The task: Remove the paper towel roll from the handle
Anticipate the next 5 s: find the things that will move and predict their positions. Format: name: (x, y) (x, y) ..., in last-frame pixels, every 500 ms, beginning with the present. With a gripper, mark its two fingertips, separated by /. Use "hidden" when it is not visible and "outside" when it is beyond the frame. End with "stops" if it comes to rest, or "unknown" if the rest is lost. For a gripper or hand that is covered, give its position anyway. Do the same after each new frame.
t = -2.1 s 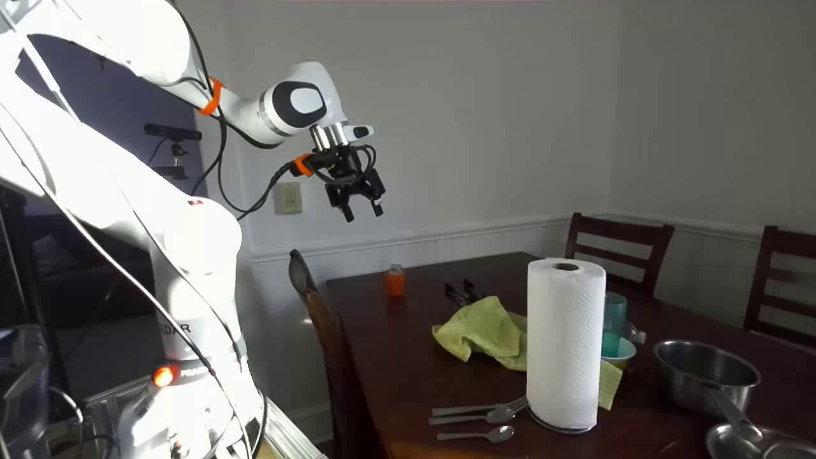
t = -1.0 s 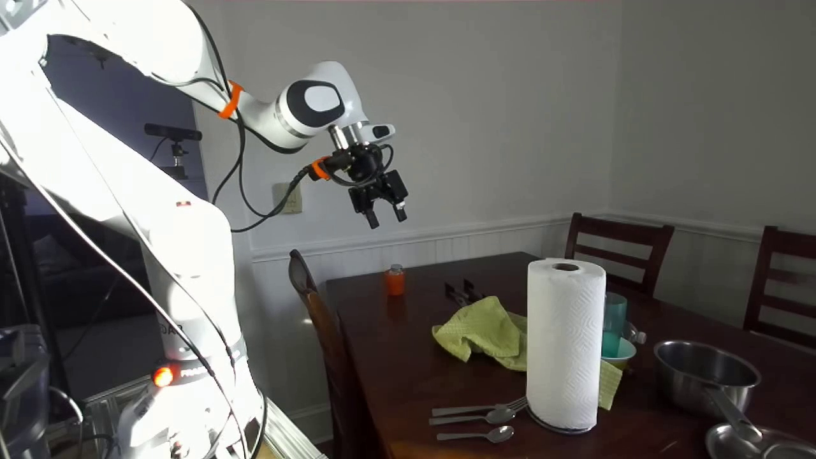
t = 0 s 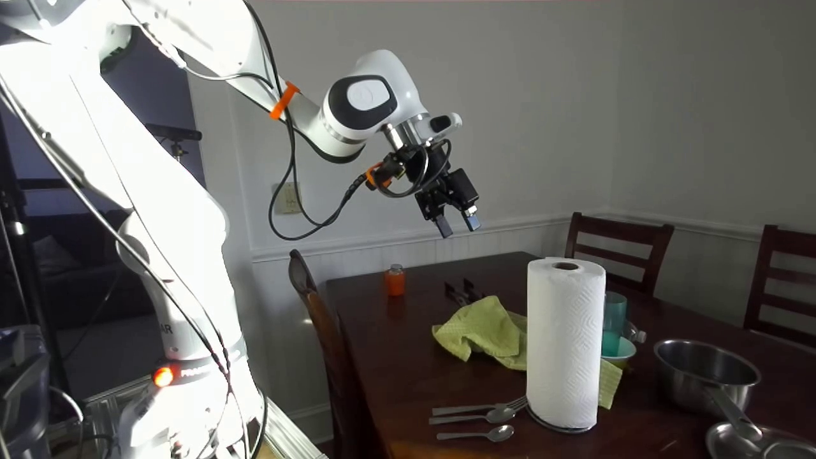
white paper towel roll: (564, 343) (564, 343) (564, 343) (564, 343) (564, 343) (564, 343) (564, 343) (566, 343) (564, 341) (565, 334) (566, 327)
gripper: (477, 228)/(451, 235) (486, 239)/(468, 241) (515, 257)/(506, 251) (548, 274)/(541, 258) (563, 281)/(559, 261) (569, 287)/(569, 266) (565, 293)/(566, 272) (569, 288)/(569, 273) (568, 293)/(568, 276) (565, 295)/(565, 285) (567, 285)/(567, 281)

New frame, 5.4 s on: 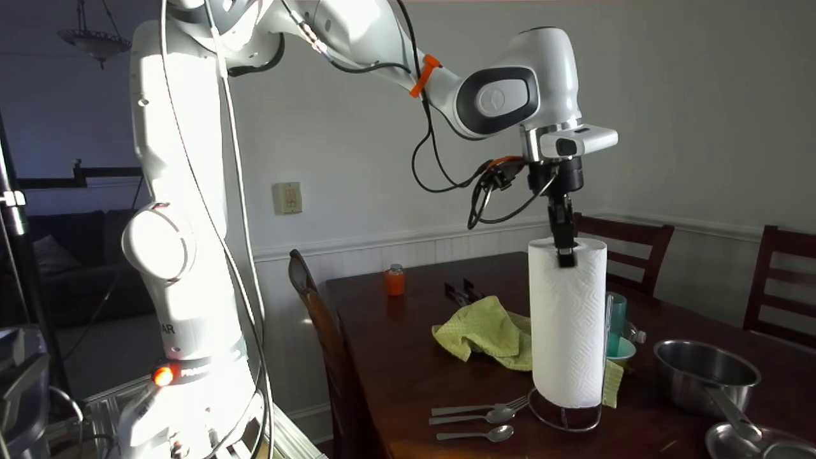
white paper towel roll: (567, 321) (563, 291) (561, 256) (564, 224) (566, 212) (565, 212) (566, 201) (569, 178) (533, 171) (495, 189) (482, 233)
gripper: (570, 266)/(569, 262) (564, 235)/(564, 232) (558, 194)/(558, 193) (561, 153)/(559, 153) (561, 147)/(560, 146) (561, 149)/(560, 148) (558, 139)/(557, 139) (562, 110)/(561, 111) (532, 106)/(531, 107) (499, 128)/(499, 128) (487, 181)/(485, 180)

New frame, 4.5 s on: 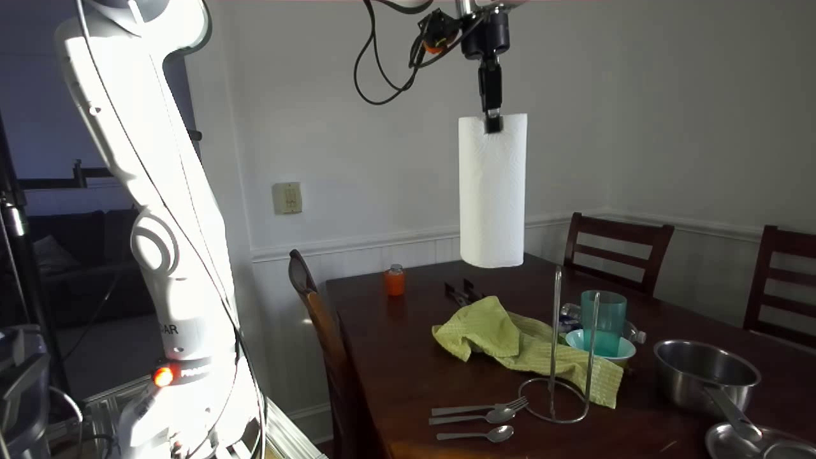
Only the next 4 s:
white paper towel roll: (492, 190) (482, 236) (474, 258) (466, 284) (466, 308) (465, 324) (465, 331) stops
gripper: (497, 132)/(496, 132) (488, 184)/(485, 183) (488, 196)/(485, 195) (475, 234)/(472, 233) (476, 259)/(472, 257) (472, 273)/(468, 270) (479, 266)/(469, 260) (494, 207)/(479, 202) (495, 173)/(481, 172)

